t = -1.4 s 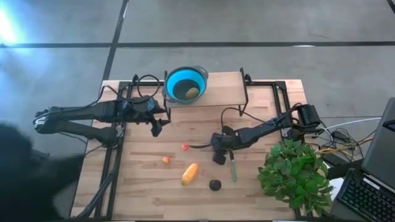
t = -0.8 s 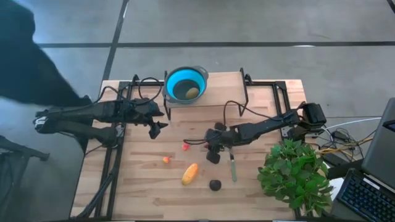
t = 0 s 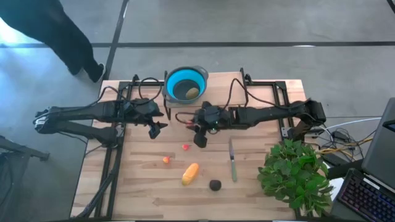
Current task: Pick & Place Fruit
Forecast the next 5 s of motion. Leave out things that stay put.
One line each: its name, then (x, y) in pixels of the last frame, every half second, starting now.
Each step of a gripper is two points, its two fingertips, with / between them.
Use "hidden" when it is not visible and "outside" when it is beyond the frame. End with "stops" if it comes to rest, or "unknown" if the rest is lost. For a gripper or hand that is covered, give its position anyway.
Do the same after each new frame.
small red-orange fruit: (189, 123) (191, 109) (193, 95) (194, 84) (193, 84) (188, 86) (182, 87) (177, 88) (179, 86) (181, 84) (181, 83)
robot's left gripper: (163, 115)/(167, 124) (163, 115)/(167, 125) (163, 116)/(167, 125) (161, 118)/(166, 127) (162, 121)/(166, 130) (160, 133)/(164, 142) (161, 144)/(163, 154) (163, 151)/(162, 162) (164, 154)/(163, 166) (166, 155)/(167, 166) (166, 154)/(168, 165)
robot's right gripper: (187, 126)/(188, 122) (186, 103)/(188, 100) (191, 84)/(193, 82) (192, 86)/(194, 84) (191, 88)/(195, 83) (194, 85)/(199, 79) (203, 97)/(207, 92) (206, 117)/(207, 113) (207, 121)/(207, 118) stops

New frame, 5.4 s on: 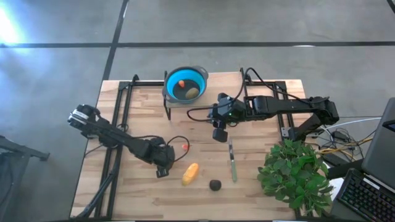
small red-orange fruit: hidden hidden (171, 149) (176, 128) (177, 95) (181, 84) (181, 86) (180, 94) (180, 97) stops
robot's left gripper: (167, 156)/(168, 163) (167, 158)/(168, 162) (171, 151)/(172, 155) (178, 127)/(179, 132) (177, 93)/(179, 97) (178, 82)/(181, 86) (180, 82)/(184, 88) (176, 79)/(181, 87) (172, 92)/(176, 101) (170, 113)/(174, 123) (167, 130)/(171, 139)
robot's right gripper: (207, 122)/(208, 118) (208, 123)/(208, 119) (213, 129)/(213, 128) (215, 138)/(215, 137) (213, 139)/(214, 137) (213, 138)/(213, 137) (212, 136)/(212, 136) (210, 136)/(210, 136) (213, 146)/(213, 146) (212, 148)/(212, 148) (208, 150)/(208, 150)

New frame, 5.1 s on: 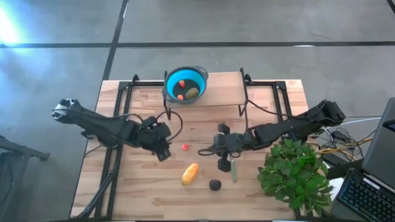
dark avocado: (215, 185) (215, 185) (215, 185) (215, 185) (215, 185) (215, 185) (215, 185) (215, 185) (215, 185) (215, 185) (214, 176)
robot's left gripper: (167, 133)/(171, 142) (169, 142)/(173, 150) stops
robot's right gripper: (207, 150)/(207, 150) (208, 154)/(208, 150) (210, 165)/(209, 157) (210, 175)/(208, 161) (211, 184)/(208, 169) (216, 192)/(211, 178) (217, 194)/(211, 181) (219, 194)/(213, 180) (216, 193)/(213, 180) (215, 191)/(213, 182) (213, 183)/(212, 173)

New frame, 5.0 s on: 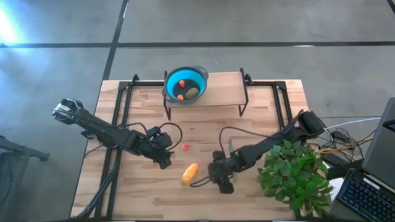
small red-orange fruit: (181, 83) (181, 83) (181, 83) (181, 83) (181, 83) (181, 83) (181, 83) (181, 83) (186, 84) (193, 84) (193, 84)
dark avocado: (214, 176) (208, 157) (203, 128) (197, 99) (191, 87) (192, 90) (191, 88) (185, 88) (180, 89) (183, 86) (183, 86)
robot's left gripper: (171, 143)/(174, 152) (171, 142)/(174, 151) (176, 142)/(179, 150) (176, 140)/(179, 149) (176, 140)/(179, 149) (176, 140)/(179, 149) (176, 140)/(179, 149) (176, 140)/(179, 149) (178, 141)/(180, 150) (181, 141)/(184, 150) (184, 142)/(187, 149)
robot's right gripper: (213, 183)/(212, 173) (206, 163)/(206, 153) (199, 133)/(201, 124) (192, 103)/(196, 96) (187, 89)/(192, 83) (188, 93)/(193, 87) (187, 93)/(195, 85) (188, 91)/(196, 82) (197, 95)/(203, 85) (203, 104)/(207, 95) (208, 108)/(211, 100)

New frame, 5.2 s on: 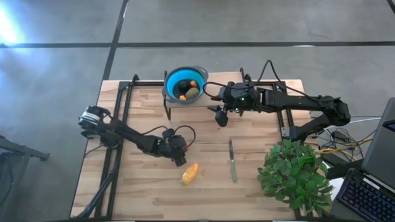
small red fruit: (185, 147) (186, 133) (187, 120) (188, 107) (185, 100) (181, 93) (179, 88) hidden hidden hidden (177, 91)
robot's left gripper: (184, 142)/(187, 150) (185, 143)/(187, 147) (192, 136)/(194, 140) (189, 104)/(191, 108) (181, 86)/(184, 89) (178, 85)/(181, 88) (177, 85)/(182, 90) (176, 81)/(183, 88) (178, 82)/(186, 90) (186, 107)/(191, 118) (188, 131)/(191, 142)
robot's right gripper: (208, 107)/(211, 100) (208, 108)/(211, 101) (211, 116)/(212, 111) (211, 126)/(211, 123) (212, 128)/(212, 126) (212, 131)/(213, 130) (209, 136)/(209, 133) (209, 143)/(210, 138) stops

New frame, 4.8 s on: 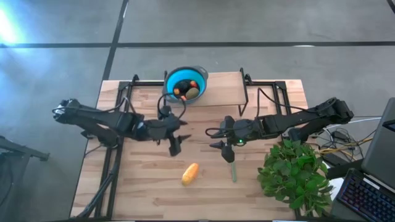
oblong yellow-orange fruit: (190, 174) (190, 174) (190, 174) (190, 174) (190, 174) (190, 174) (191, 174) (190, 175) (190, 163) (187, 135) (184, 116)
robot's left gripper: (187, 122)/(191, 133) (185, 138)/(188, 148) (186, 146)/(190, 157) (187, 155)/(192, 165) (187, 161)/(193, 170) (188, 166)/(194, 176) (188, 168)/(194, 177) (187, 169)/(191, 177) (189, 160)/(193, 168) (189, 131)/(194, 139) (187, 107)/(193, 115)
robot's right gripper: (210, 145)/(211, 138) (210, 144)/(211, 139) (210, 143)/(211, 140) (212, 138)/(212, 137) (214, 130)/(215, 128) (214, 131)/(215, 127) (215, 130)/(215, 128) (215, 130)/(215, 128) (215, 136)/(216, 133) (217, 142)/(218, 139) (219, 144)/(219, 144)

